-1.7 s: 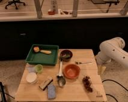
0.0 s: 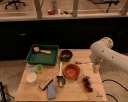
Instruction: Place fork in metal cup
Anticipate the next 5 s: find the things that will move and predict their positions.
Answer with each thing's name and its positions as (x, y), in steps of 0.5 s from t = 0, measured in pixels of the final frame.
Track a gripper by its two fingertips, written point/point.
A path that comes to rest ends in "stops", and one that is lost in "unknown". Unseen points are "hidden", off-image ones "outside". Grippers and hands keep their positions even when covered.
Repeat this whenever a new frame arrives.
robot's right gripper: (95, 72)/(90, 58) (94, 71)/(88, 58) (93, 71)/(87, 58) (92, 70)/(85, 58) (91, 68)/(85, 56) (90, 68)/(84, 57) (88, 68)/(82, 58) (86, 68)/(81, 60) (84, 65)/(83, 63) (84, 64)/(83, 64) (84, 64)/(84, 63)

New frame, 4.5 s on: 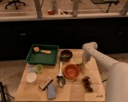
metal fork: (84, 63) (84, 63) (85, 62) (85, 62) (86, 62) (86, 61) (87, 61) (87, 61) (87, 62) (86, 62) (86, 63)
robot's right gripper: (84, 64)/(83, 64) (84, 64)/(84, 63) (86, 60)/(86, 59) (86, 58)/(86, 58) (87, 59)/(87, 59) (88, 61)/(87, 59) (88, 62)/(86, 59) (87, 61)/(85, 57) (89, 65)/(84, 57) (89, 65)/(83, 57) (89, 66)/(82, 55)

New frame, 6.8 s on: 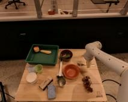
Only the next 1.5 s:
robot's right gripper: (88, 68)/(82, 57) (88, 67)/(83, 58) (86, 66)/(84, 62) (85, 64)/(85, 63)

